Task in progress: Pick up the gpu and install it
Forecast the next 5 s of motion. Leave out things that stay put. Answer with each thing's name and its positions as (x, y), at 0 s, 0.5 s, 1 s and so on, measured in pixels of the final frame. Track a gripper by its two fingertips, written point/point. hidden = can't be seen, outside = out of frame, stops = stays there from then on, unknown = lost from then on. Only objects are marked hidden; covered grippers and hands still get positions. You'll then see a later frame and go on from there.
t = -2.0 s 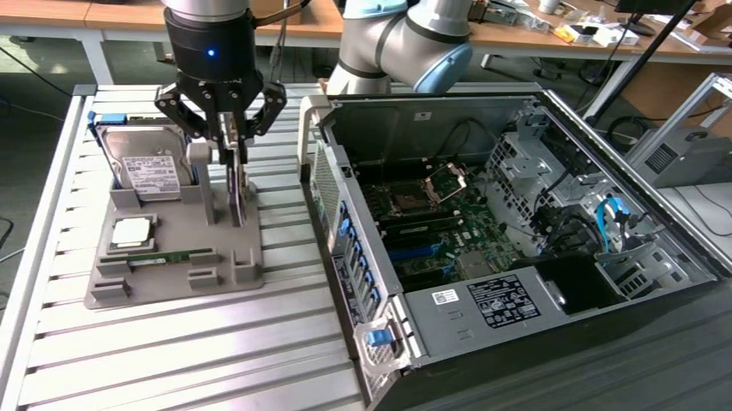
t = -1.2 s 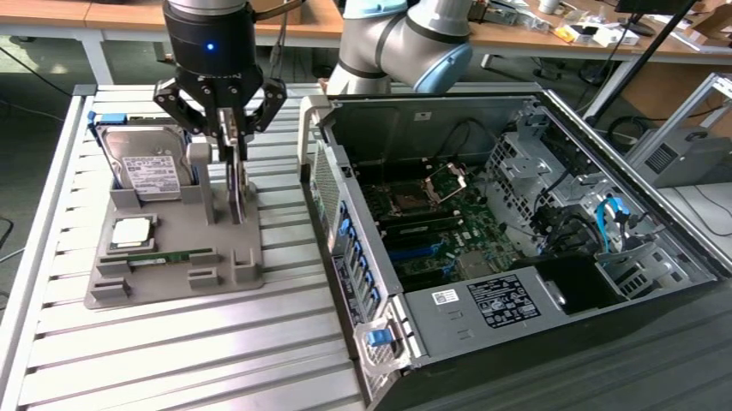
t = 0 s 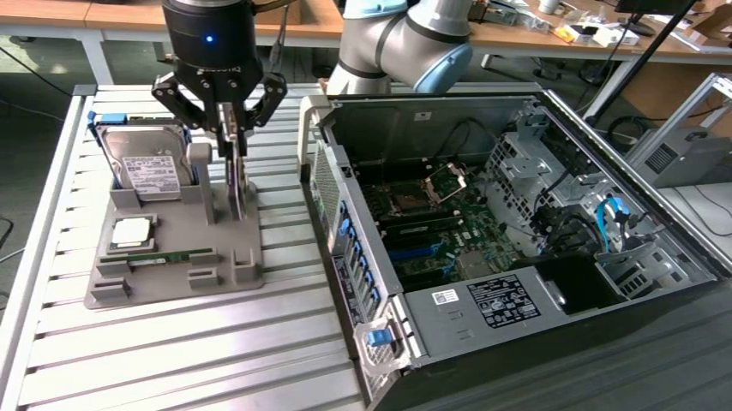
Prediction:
graphics card: (233, 164) (233, 161) (233, 159) (233, 156) (233, 154) (233, 152) (233, 149) (232, 147) (232, 144) stops
gripper: (237, 152)/(222, 153) (237, 149)/(222, 149) (236, 145)/(221, 145) (236, 143)/(221, 143) (236, 141)/(221, 141) (236, 138)/(220, 139) (236, 136)/(220, 137) (235, 134)/(220, 134) (235, 131)/(219, 131) stops

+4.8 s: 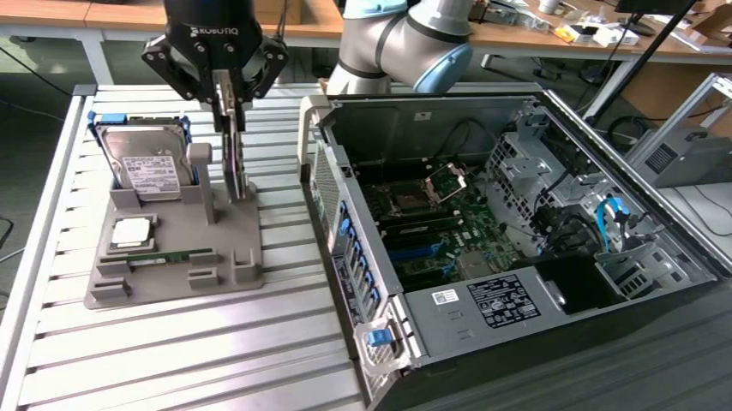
graphics card: (231, 140) (231, 138) (231, 135) (230, 132) (230, 129) (230, 126) (230, 123) (229, 120) (229, 117) stops
gripper: (235, 127)/(219, 127) (234, 124)/(219, 125) (234, 122)/(218, 122) (234, 119)/(218, 119) (234, 117)/(218, 117) (234, 114)/(217, 114) (233, 111)/(217, 111) (233, 108)/(217, 109) (233, 105)/(216, 105) stops

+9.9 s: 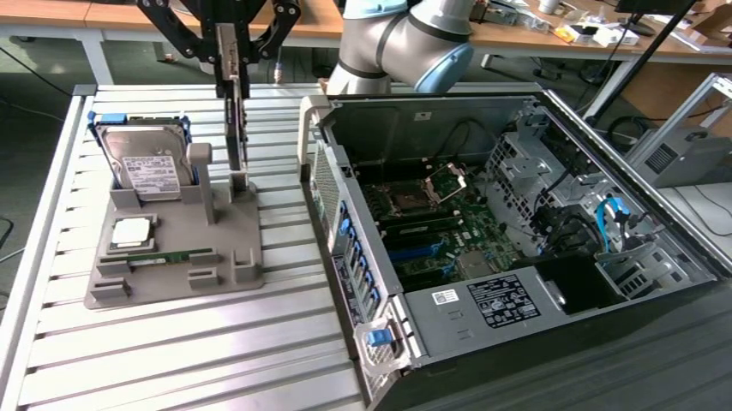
graphics card: (234, 105) (237, 104) (240, 104) (244, 104) (247, 104) (250, 104) (254, 104) (256, 104) (259, 104) (263, 104) (266, 104)
gripper: (243, 93)/(226, 93) (246, 93)/(229, 93) (249, 93)/(232, 93) (252, 93)/(235, 93) (255, 93)/(238, 93) (258, 92)/(241, 92) (261, 92)/(245, 92) (264, 92)/(247, 92) (267, 92)/(250, 92) (271, 92)/(254, 92) (273, 92)/(257, 92)

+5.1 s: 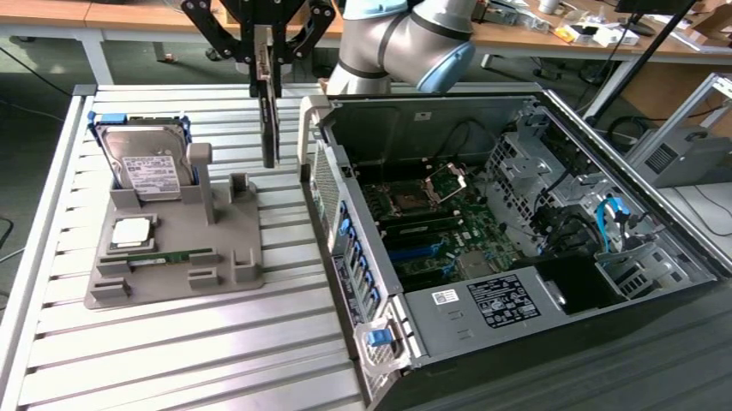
graphics card: (267, 104) (270, 104) (273, 104) (276, 104) (277, 104) (280, 104) (282, 104) stops
gripper: (274, 92)/(258, 92) (277, 92)/(261, 92) (279, 92)/(263, 92) (282, 92)/(265, 92) (284, 92)/(267, 92) (285, 92)/(269, 92) (288, 92)/(272, 92) (290, 92)/(274, 92) stops

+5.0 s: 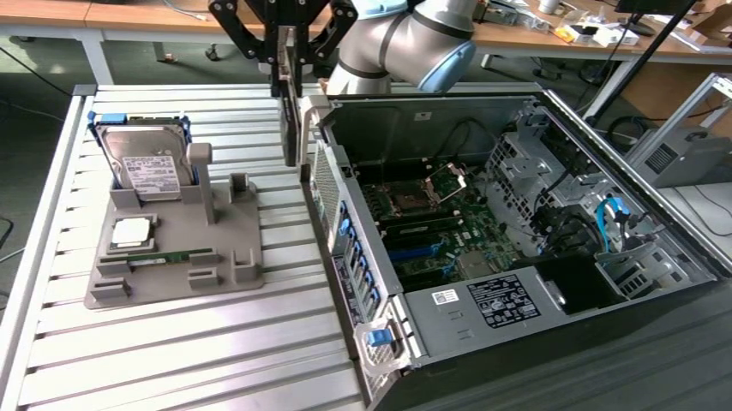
graphics card: (288, 104) (291, 104) (293, 104) (296, 104) (299, 104) (301, 104) (305, 104) (308, 103) (311, 103) stops
gripper: (294, 92)/(278, 92) (296, 92)/(280, 92) (299, 92)/(283, 92) (301, 92)/(285, 92) (303, 92)/(288, 92) (306, 92)/(290, 92) (308, 92)/(292, 92) (312, 92)/(296, 92) (314, 92)/(299, 92) stops

